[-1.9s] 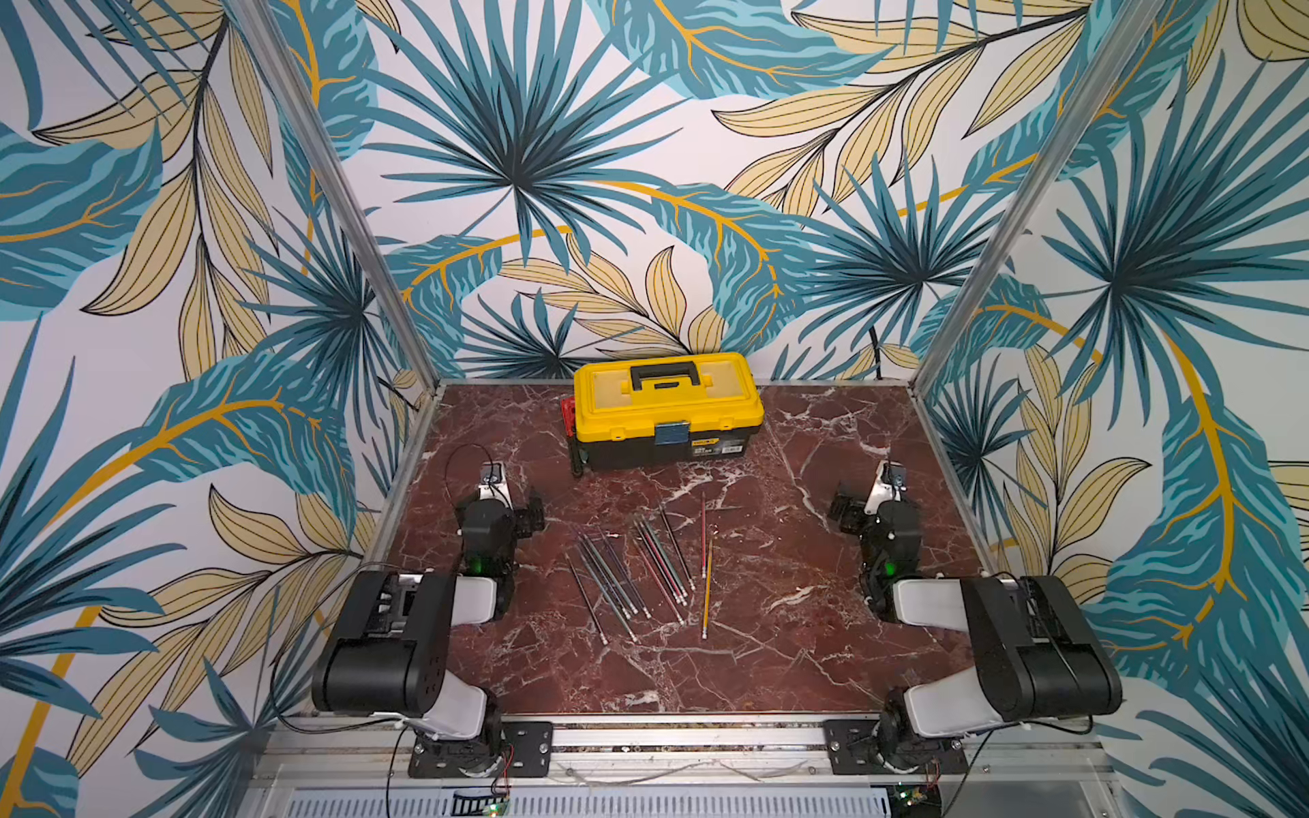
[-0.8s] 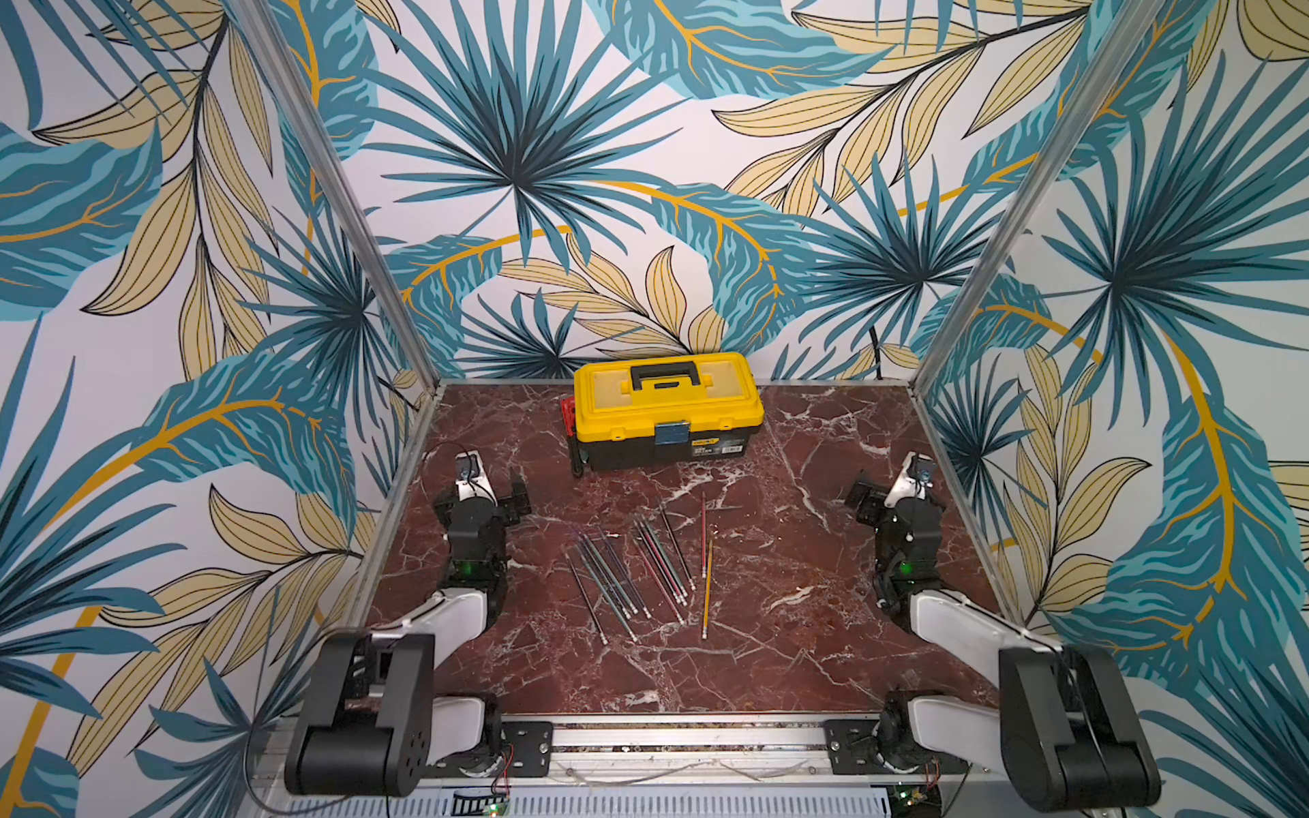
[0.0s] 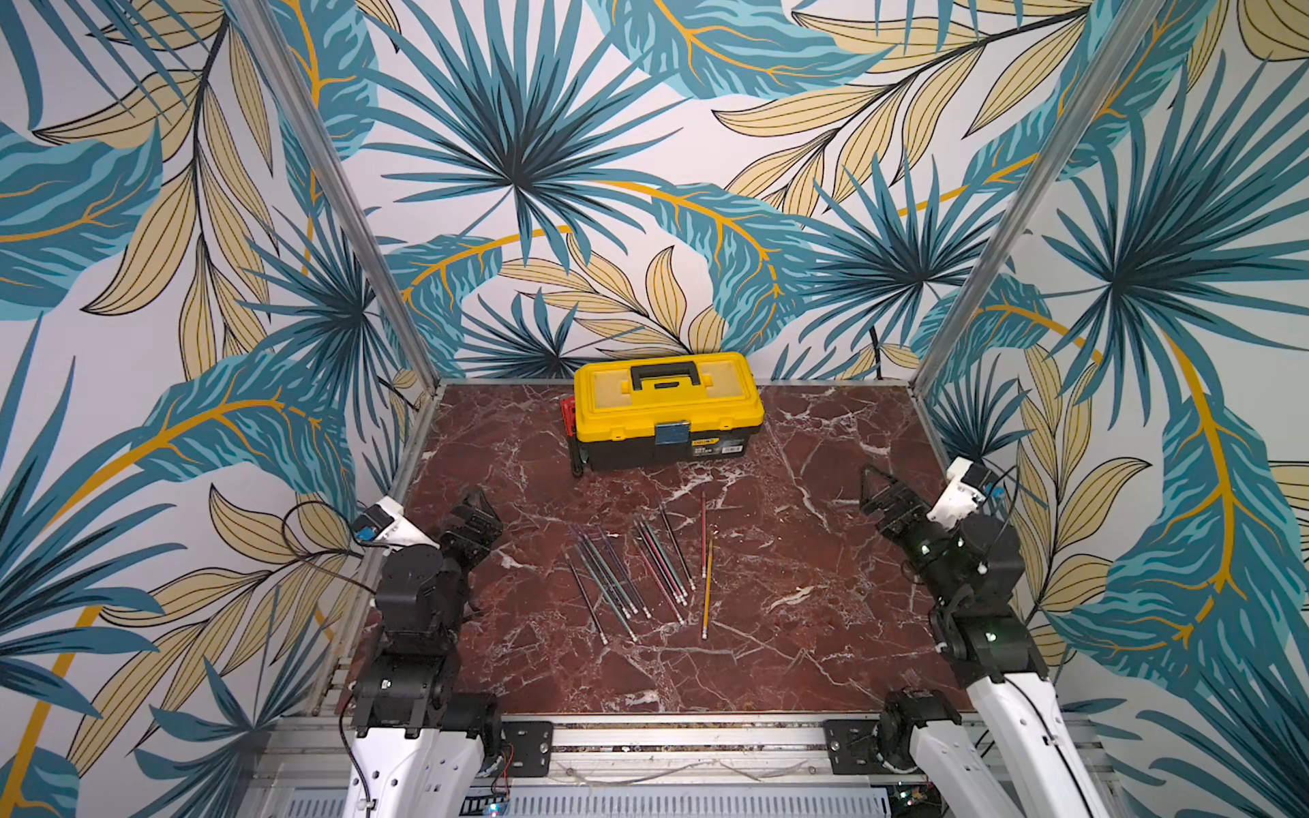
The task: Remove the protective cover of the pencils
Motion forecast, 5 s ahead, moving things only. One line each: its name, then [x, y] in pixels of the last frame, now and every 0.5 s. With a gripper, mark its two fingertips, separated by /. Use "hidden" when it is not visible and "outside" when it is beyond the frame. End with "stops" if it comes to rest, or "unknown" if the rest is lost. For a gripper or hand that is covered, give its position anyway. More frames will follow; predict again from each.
robot's left gripper: [440, 528]/[477, 490] [464, 531]/[499, 492] [474, 533]/[508, 494] [482, 537]/[513, 497] [486, 539]/[511, 503] [489, 539]/[509, 506] [488, 537]/[508, 505] [487, 536]/[507, 503] [487, 536]/[507, 503] [488, 539]/[505, 508] [507, 548]/[519, 519]
robot's right gripper: [862, 467]/[894, 489] [781, 526]/[816, 542] [705, 558]/[745, 556] [651, 587]/[682, 577] [598, 618]/[622, 605] [585, 625]/[603, 614] [584, 613]/[599, 604] [582, 613]/[593, 606] [588, 619]/[595, 614] stops

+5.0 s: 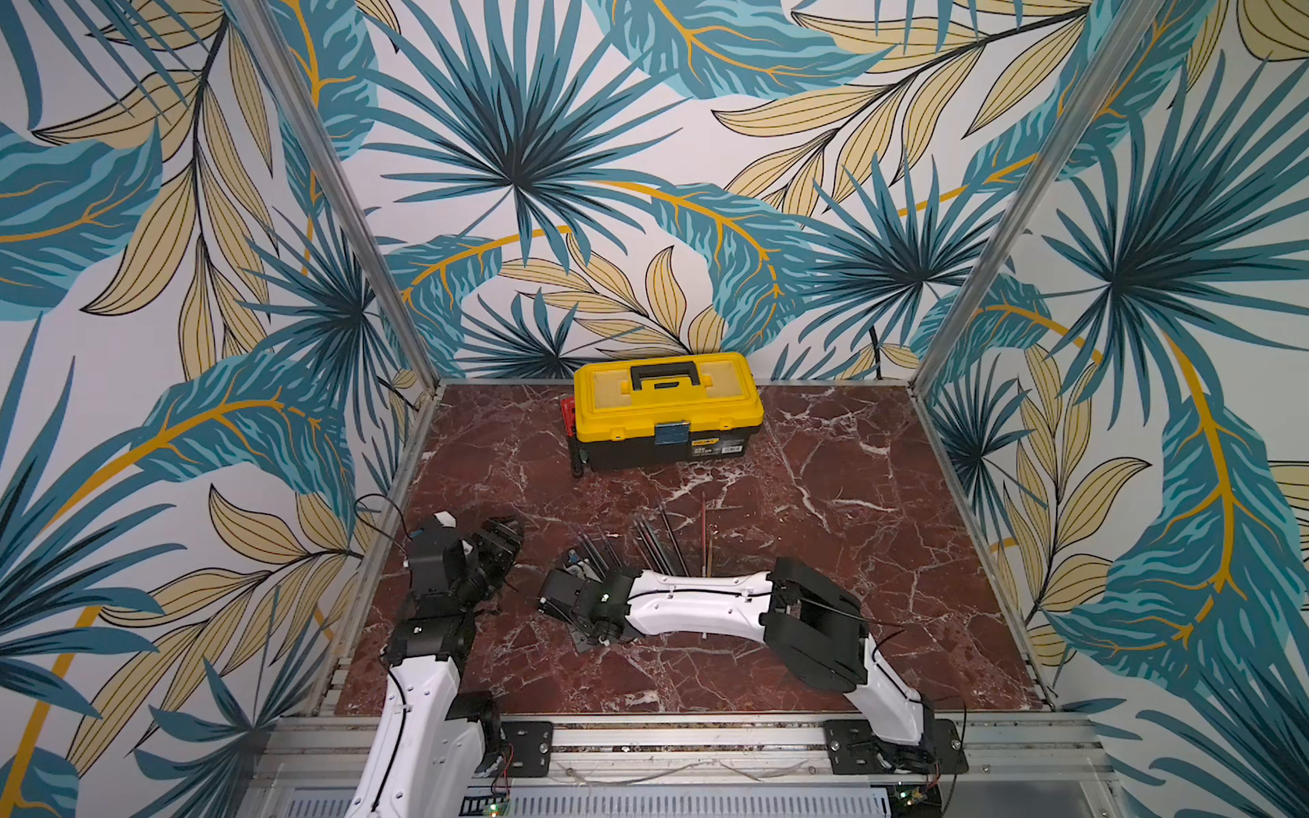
robot's left gripper: [507, 547]/[520, 518] [526, 539]/[537, 517] [541, 537]/[553, 520] [549, 538]/[555, 529] [552, 533]/[554, 530] [552, 530]/[554, 528] [546, 528]/[548, 526] [548, 539]/[550, 536] [524, 530]/[526, 527] [513, 515]/[515, 512] [519, 518]/[521, 516]
robot's right gripper: [593, 618]/[594, 617] [585, 602]/[587, 601] [581, 602]/[583, 601] [576, 599]/[577, 598] [572, 601]/[581, 596] [566, 602]/[577, 596] [568, 601]/[570, 600] [570, 611]/[572, 610] [569, 636]/[572, 635] [561, 618]/[564, 617] [571, 615]/[573, 614]

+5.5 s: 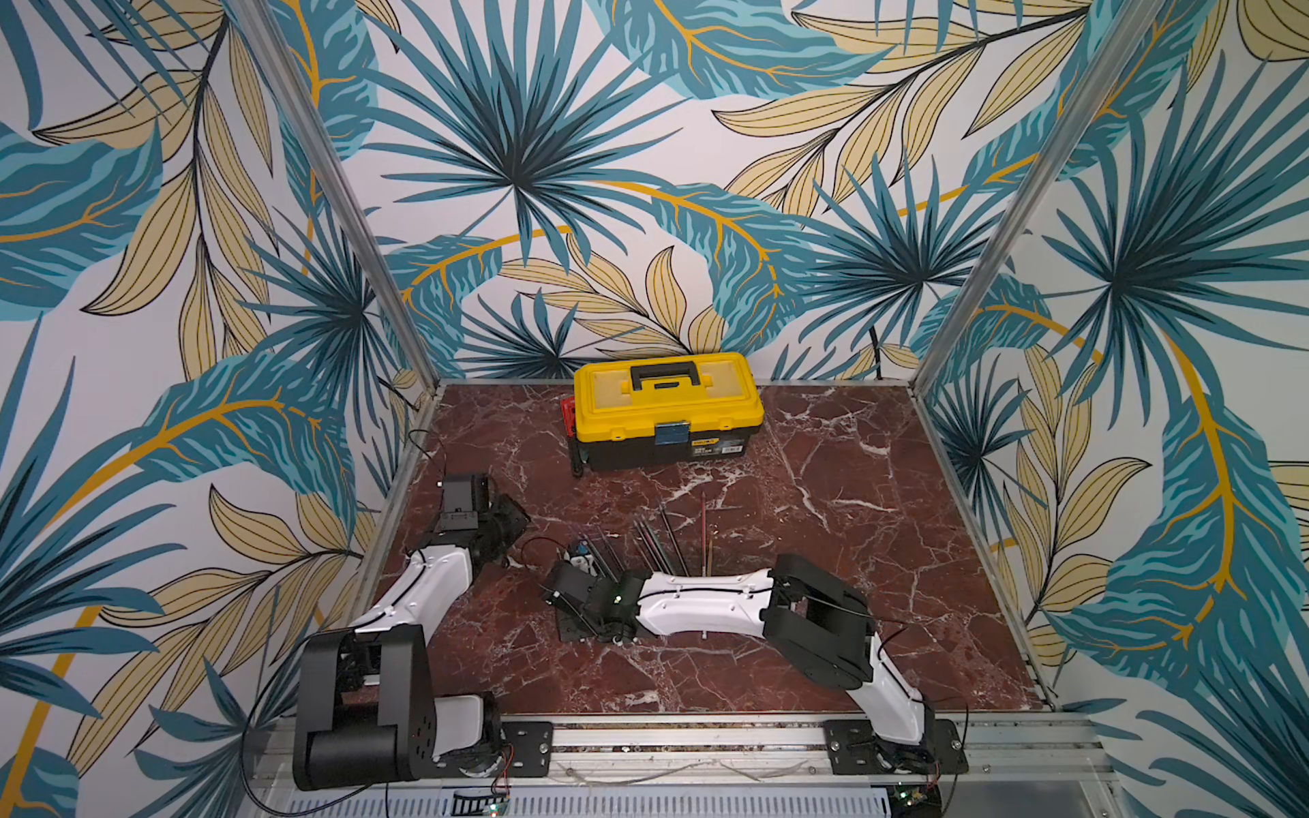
robot's right gripper: [570, 615]/[573, 615] [566, 613]/[572, 612] [561, 614]/[573, 611] [569, 601]/[584, 596] [588, 596]/[603, 591] [597, 597]/[612, 591] [601, 606]/[617, 600] stops

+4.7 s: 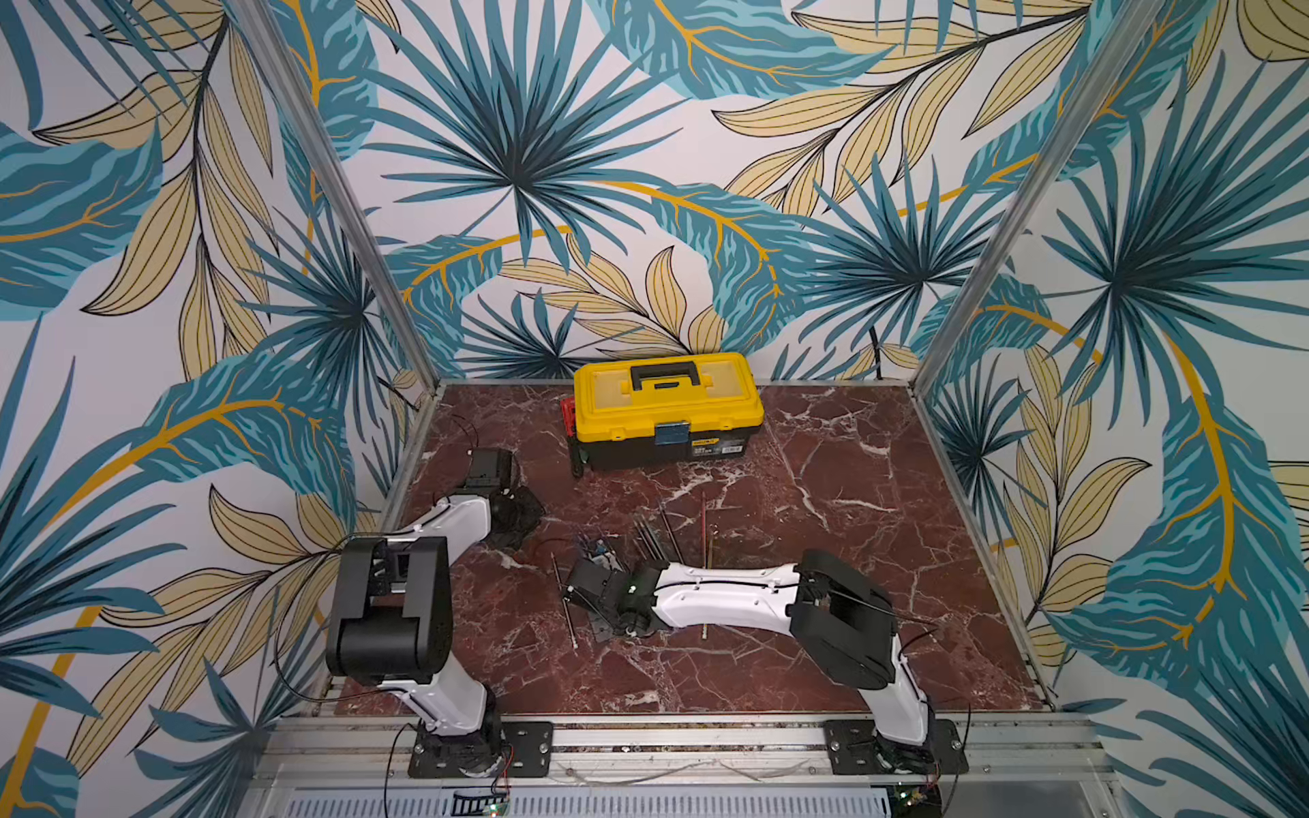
dark blue-green pencil: [608, 593] [608, 593] [608, 593] [608, 593] [606, 594] [601, 594] [594, 590] [586, 585] [580, 579] stops
robot's right gripper: [607, 613]/[617, 609] [608, 613]/[618, 608] [609, 610]/[619, 606] [611, 609]/[621, 605] [610, 614]/[619, 609] [609, 611]/[613, 610] [606, 610]/[608, 610] [596, 600]/[597, 599] [586, 593]/[587, 592] [580, 582]/[581, 581] [577, 585]/[579, 584]

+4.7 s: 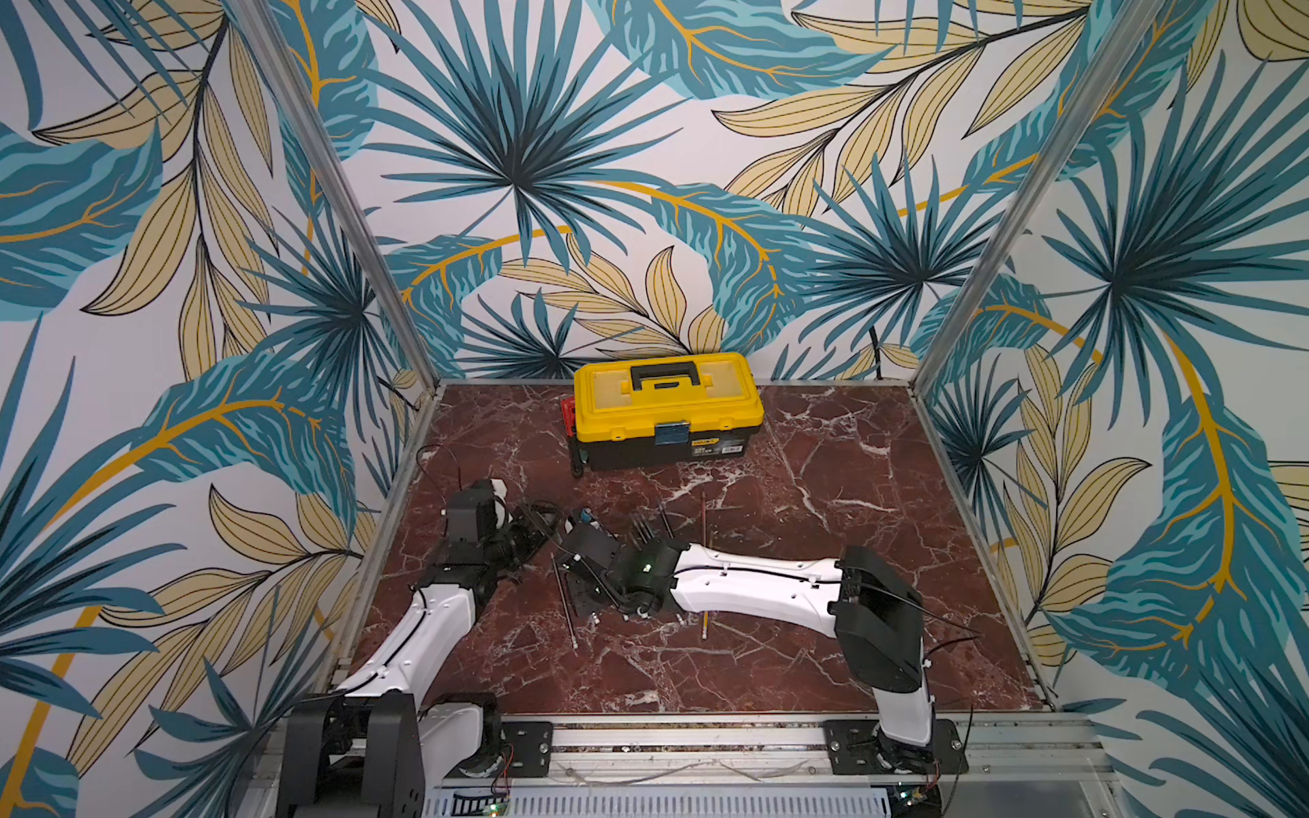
dark blue-green pencil: [577, 573] [575, 573] [576, 572] [578, 573] [583, 583] [589, 593] [584, 598] [580, 599] [579, 599] stops

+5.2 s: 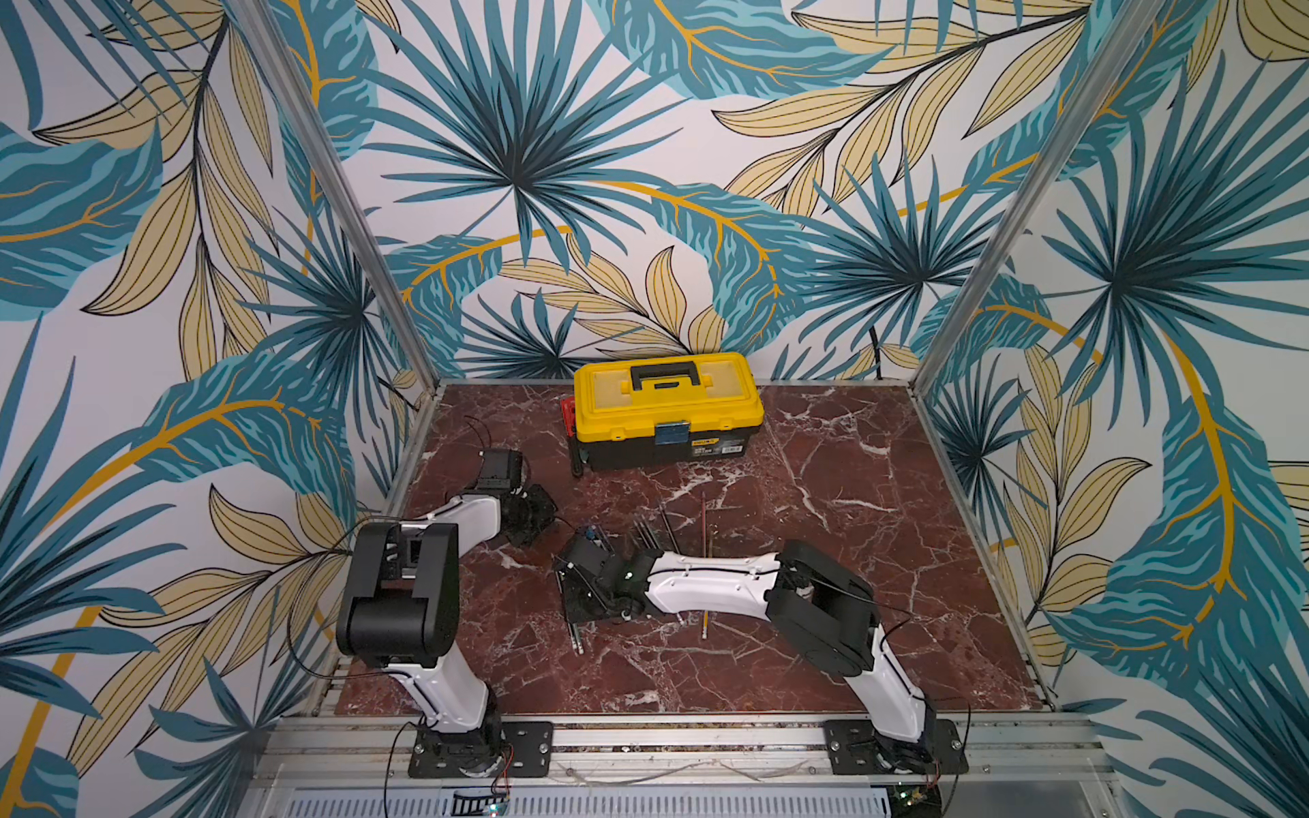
robot's right gripper: [567, 605]/[576, 603] [584, 583]/[595, 581] [606, 581]/[617, 578] [607, 587]/[617, 584] [607, 589]/[618, 586] [605, 593]/[616, 589] [604, 588]/[611, 585] [603, 586]/[606, 585] [598, 582]/[599, 582] stops

